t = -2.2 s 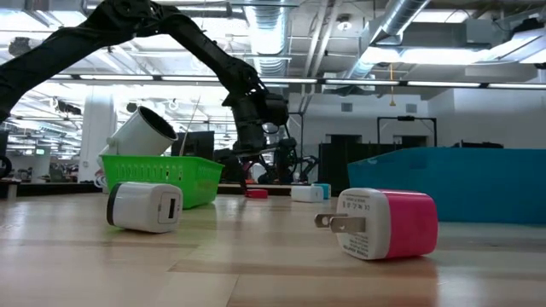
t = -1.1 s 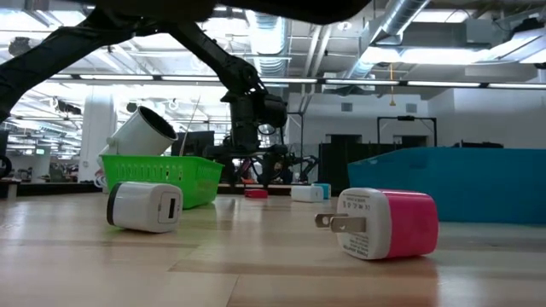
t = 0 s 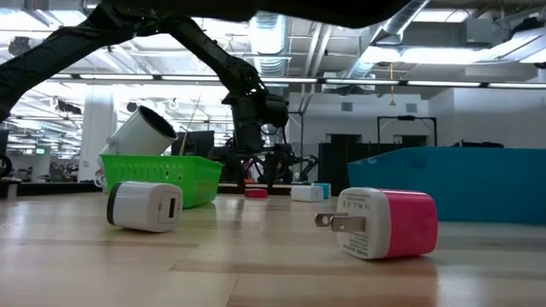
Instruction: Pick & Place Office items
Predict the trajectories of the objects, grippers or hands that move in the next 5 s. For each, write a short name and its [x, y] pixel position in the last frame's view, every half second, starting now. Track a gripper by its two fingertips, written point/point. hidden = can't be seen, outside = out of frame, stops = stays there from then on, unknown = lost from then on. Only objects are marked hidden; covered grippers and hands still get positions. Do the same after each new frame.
small red flash drive: [256, 194] [258, 193] [260, 192] [256, 194] [262, 175] [224, 136] [185, 98] hidden hidden hidden hidden
robot's left gripper: [243, 193]/[269, 190] [244, 193]/[269, 190] [256, 194]/[270, 192] [250, 194]/[264, 192] [256, 175]/[270, 172] [223, 127]/[240, 126] [167, 99]/[180, 97] [149, 136]/[160, 130] [161, 157]/[170, 153] [183, 136]/[196, 123] [270, 56]/[278, 25]

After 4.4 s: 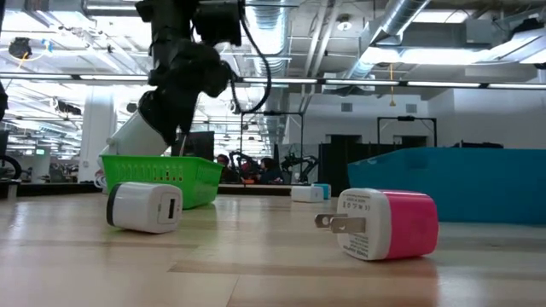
robot's left gripper: [172, 145]/[186, 135] [255, 72]/[264, 42] [277, 50]/[287, 25] [232, 33]/[241, 15] [211, 26]/[219, 10] [209, 30]/[217, 14] [209, 30]/[217, 14] [209, 30]/[217, 14] [212, 26]/[220, 9] stops
robot's right gripper: outside outside outside [373, 30]/[384, 54] [362, 114]/[380, 122] [362, 158]/[379, 160] [357, 175]/[376, 176] [363, 173]/[383, 175] [361, 169]/[383, 174] [358, 189]/[381, 192] [356, 195]/[378, 197]

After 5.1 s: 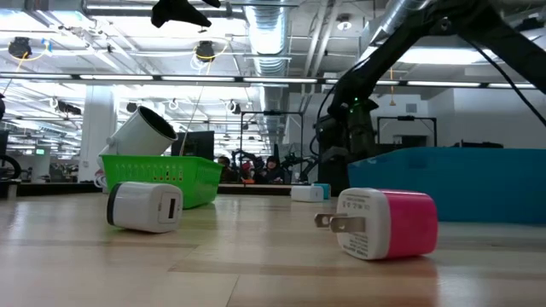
black rectangular device: hidden hidden hidden hidden hidden hidden hidden hidden hidden [352, 164] [352, 81]
robot's left gripper: [212, 26]/[220, 9] [212, 26]/[220, 8] [212, 26]/[220, 8] [211, 26]/[221, 8] [212, 26]/[221, 7] [213, 25]/[222, 6] [213, 24]/[222, 6] [213, 24]/[223, 5] [215, 22]/[224, 2] [215, 21]/[223, 2] [221, 2]/outside
robot's right gripper: [359, 196]/[380, 197] [353, 182]/[372, 183] [345, 173]/[355, 173] [351, 173]/[360, 173] [345, 175]/[355, 175] [352, 183]/[362, 183] [351, 185]/[360, 185] [357, 197]/[365, 196] [361, 198]/[366, 197] [352, 170]/[357, 175] [321, 58]/[325, 73]

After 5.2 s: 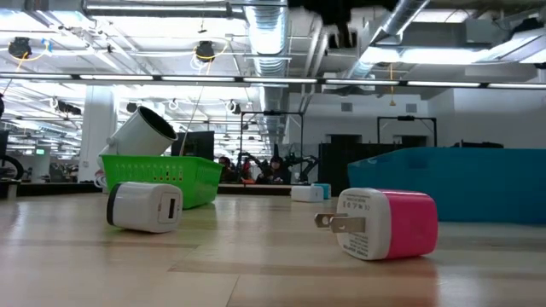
black rectangular device: [343, 39] hidden hidden hidden hidden hidden [161, 91] [169, 130] hidden hidden hidden
robot's left gripper: outside outside outside outside outside outside [161, 93]/[158, 88] [166, 128]/[164, 124] [176, 129]/[173, 122] [204, 88]/[203, 71] [209, 5]/outside
robot's right gripper: outside/[307, 2] outside outside outside outside outside outside outside outside [343, 5]/[355, 33] [318, 113]/[327, 124]

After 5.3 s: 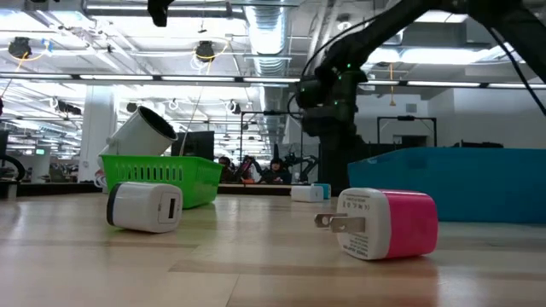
blue USB charger: [321, 191] [321, 191] [321, 191] [321, 191] [320, 184] [327, 162] [371, 110] [412, 117] hidden hidden hidden
robot's right gripper: [327, 165]/[337, 172] [316, 169]/[322, 171] [321, 181]/[328, 182] [320, 187]/[326, 188] [322, 196]/[328, 196] [318, 163]/[322, 164] [383, 113]/[387, 119] [413, 138]/[428, 144] [428, 182]/[445, 184] [418, 182]/[446, 186] [366, 129]/[390, 145]

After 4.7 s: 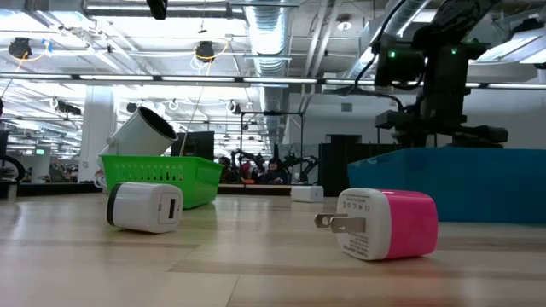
grey-white USB charger: hidden hidden hidden hidden hidden hidden hidden hidden hidden [282, 81] [356, 76]
robot's left gripper: outside outside outside [181, 54]/[184, 45] [184, 118]/[172, 120] [187, 156]/[168, 158] [189, 178]/[169, 180] [186, 193]/[169, 195] [201, 170]/[195, 171] [297, 52]/[298, 38] [379, 72]/[385, 57]
robot's right gripper: [411, 178]/[443, 183] [346, 98]/[366, 117] [286, 90]/[299, 102] [286, 66]/[297, 78] [314, 23]/[325, 39] outside/[343, 16] outside/[344, 15] outside/[346, 11] outside/[361, 14] [394, 4]/[404, 18] outside/[418, 11]

